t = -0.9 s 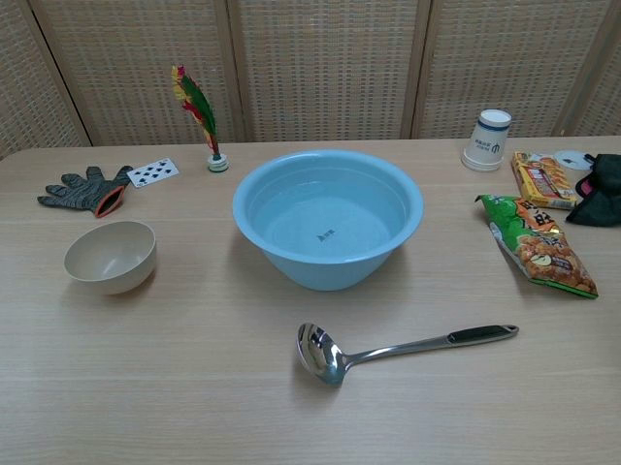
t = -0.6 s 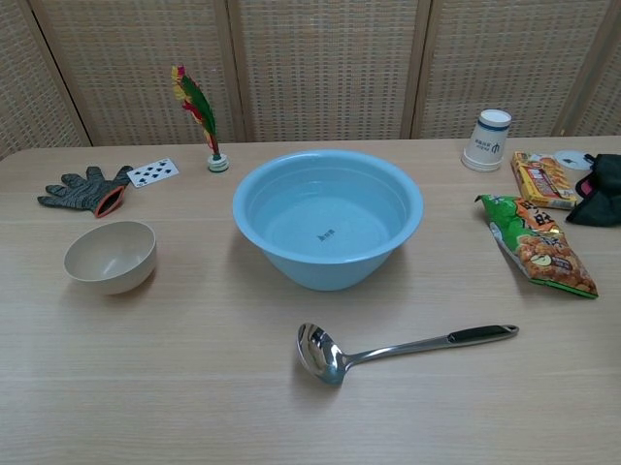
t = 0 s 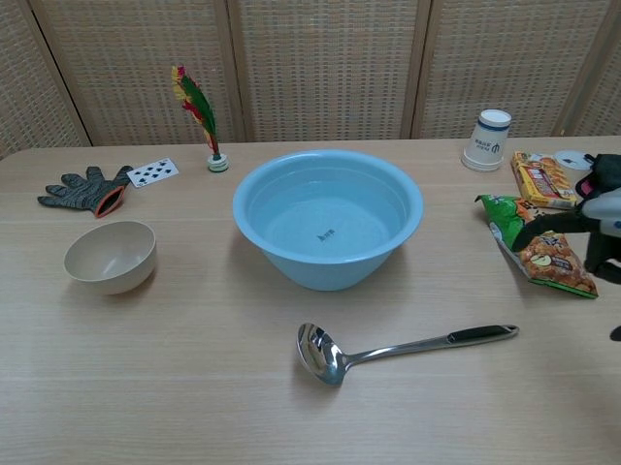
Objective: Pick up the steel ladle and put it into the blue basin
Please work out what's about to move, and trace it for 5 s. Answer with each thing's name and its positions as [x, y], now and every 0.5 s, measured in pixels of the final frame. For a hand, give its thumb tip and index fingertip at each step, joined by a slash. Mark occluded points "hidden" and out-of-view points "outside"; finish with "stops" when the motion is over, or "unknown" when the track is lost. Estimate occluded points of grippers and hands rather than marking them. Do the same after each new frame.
steel ladle: [393, 351] [393, 351] [393, 351] [393, 351] [393, 354] [408, 352] [446, 328] [459, 292] [419, 197] [396, 182] [378, 180]
right robot hand: [612, 335]/[515, 249] [495, 329]/[469, 304] [464, 339]/[445, 321] [459, 346]/[442, 329] [456, 345]/[446, 334] [476, 338]/[465, 327] [524, 316]/[512, 304] [548, 278]/[534, 264] [499, 187]/[487, 176] [456, 169]/[448, 161] [426, 159]/[419, 152]

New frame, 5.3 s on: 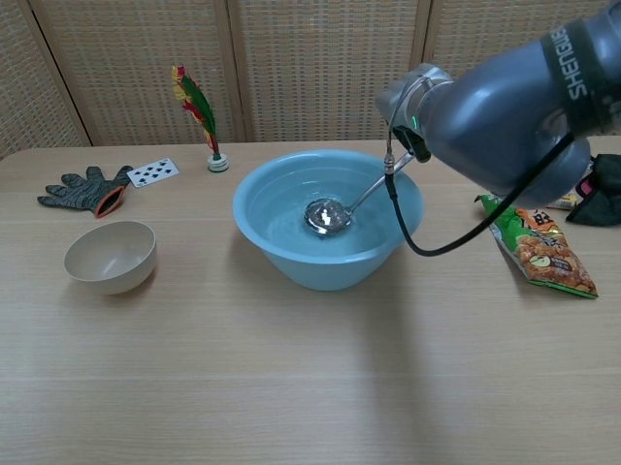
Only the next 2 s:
steel ladle: [373, 191] [372, 202] [379, 204] [396, 186] [402, 162]
right robot hand: [419, 161]/[410, 154] [416, 177]/[407, 169] [428, 184]/[420, 176] [444, 170]/[436, 163] [450, 147]/[442, 141]

